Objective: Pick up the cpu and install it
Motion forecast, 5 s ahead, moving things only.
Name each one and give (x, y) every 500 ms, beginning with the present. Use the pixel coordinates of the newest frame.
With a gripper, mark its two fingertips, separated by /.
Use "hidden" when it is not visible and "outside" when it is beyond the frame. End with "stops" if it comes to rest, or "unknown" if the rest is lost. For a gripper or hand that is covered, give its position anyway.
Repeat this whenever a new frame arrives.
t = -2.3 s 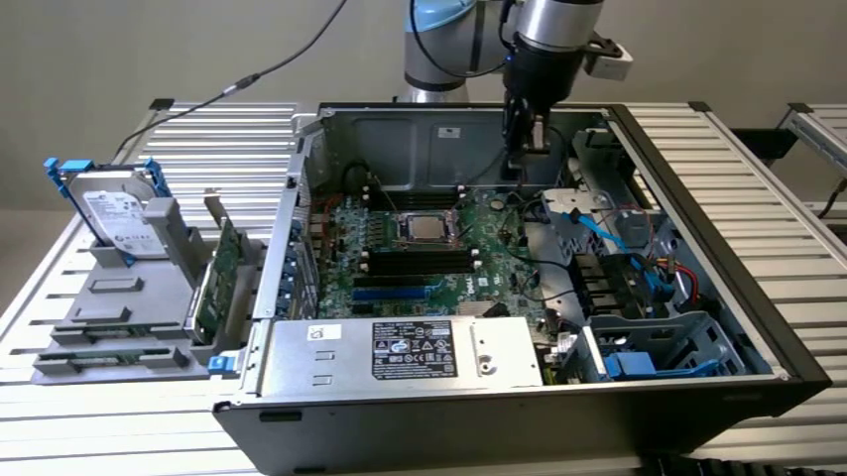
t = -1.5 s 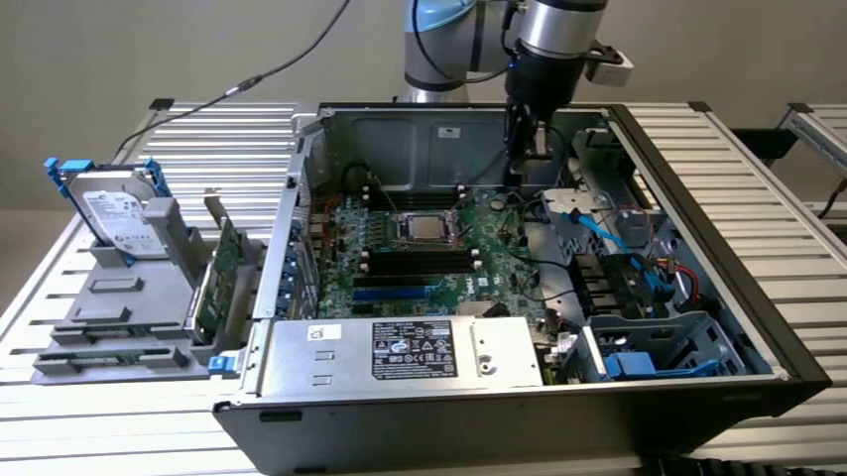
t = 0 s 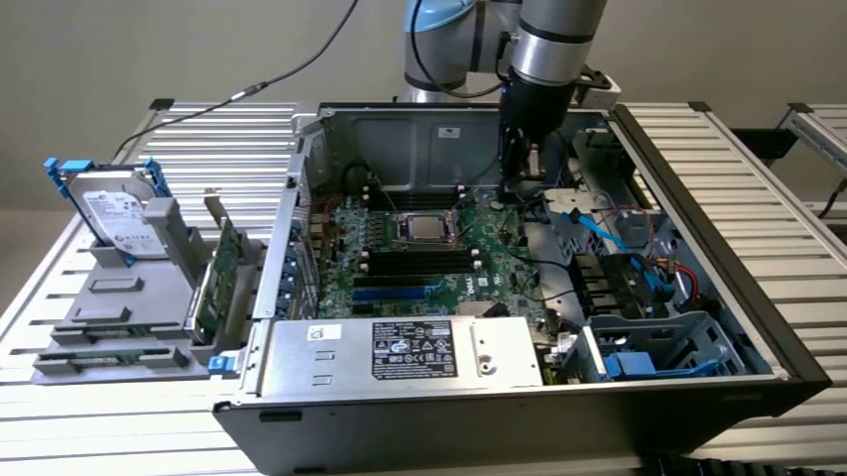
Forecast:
metal CPU socket cover: (461, 219) (461, 219) (461, 219) (460, 219) (458, 218) (454, 216) (451, 216) (445, 217) (440, 219) (434, 221) (429, 223)
gripper: (504, 201)/(504, 201) (499, 206)/(499, 206) (496, 208)/(496, 208) (494, 208)/(493, 208) (489, 208)/(489, 207) (480, 207)/(480, 207) (471, 207)/(471, 207) (462, 207)/(461, 206) (452, 207)/(452, 206) (440, 207)/(440, 207) (425, 207)/(425, 207)

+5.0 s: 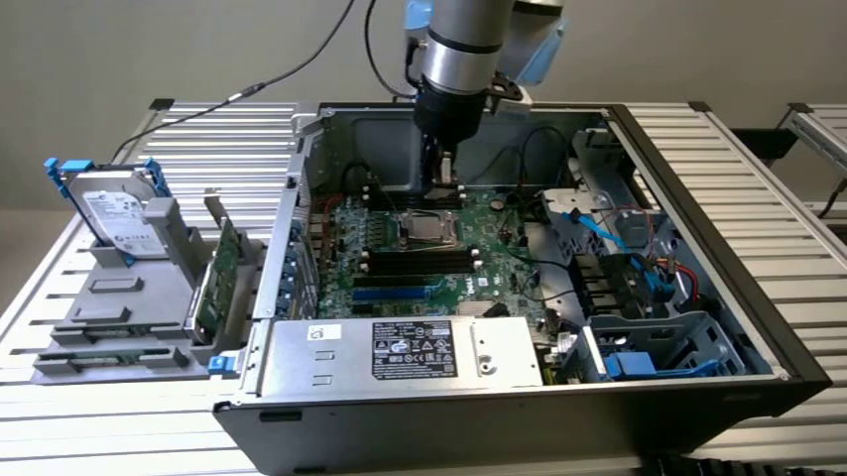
gripper: (425, 207)/(425, 207) (412, 210)/(412, 209) (404, 214)/(404, 214) (401, 216)/(401, 216) (401, 216)/(401, 216) (403, 218)/(403, 217) (404, 220)/(403, 220) stops

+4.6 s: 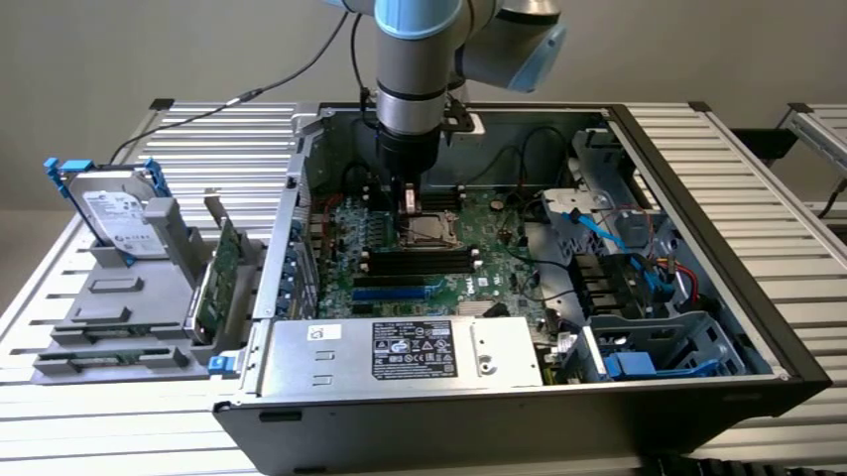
gripper: (402, 227)/(402, 227) (402, 224)/(402, 224) (401, 220)/(401, 220) (404, 219)/(403, 219) (407, 217)/(407, 217) (408, 212)/(408, 212) (408, 208)/(408, 208) (407, 206)/(407, 206) stops

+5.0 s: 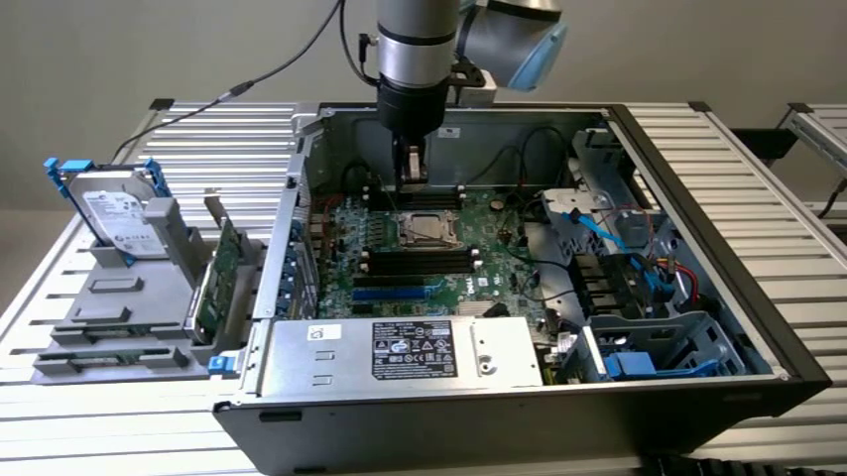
gripper: (404, 200)/(404, 200) (404, 200)/(404, 200) (404, 200)/(404, 200) (394, 201)/(394, 200) (377, 201)/(377, 201) stops

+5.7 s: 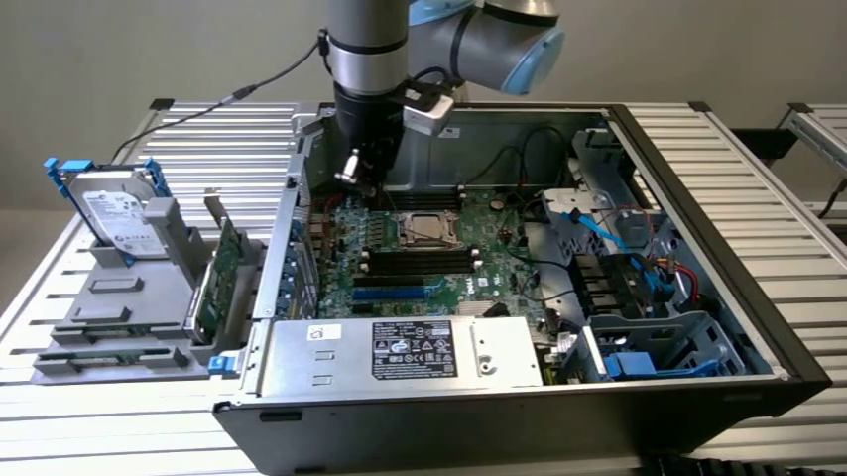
gripper: (375, 204)/(375, 204) (375, 206)/(375, 205) (376, 207)/(376, 207) (376, 208)/(376, 207) (374, 206)/(374, 206) (370, 205)/(370, 205) (362, 204)/(363, 203) (359, 198)/(360, 197) (358, 190)/(359, 189) (358, 182)/(359, 182) (360, 180)/(361, 180)

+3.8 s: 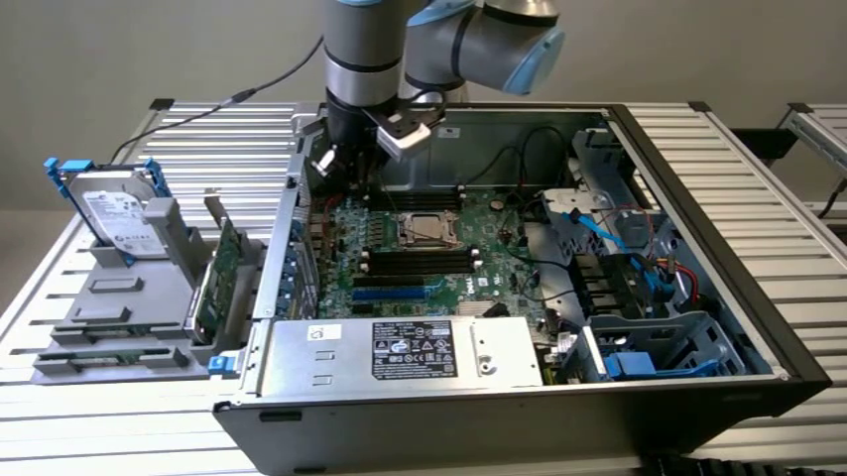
gripper: (359, 193)/(359, 193) (358, 184)/(358, 184) (360, 180)/(360, 180) (362, 180)/(363, 180) (365, 180)/(366, 179) (368, 179)/(368, 179) (370, 179)/(371, 179) (373, 179)/(373, 179) stops

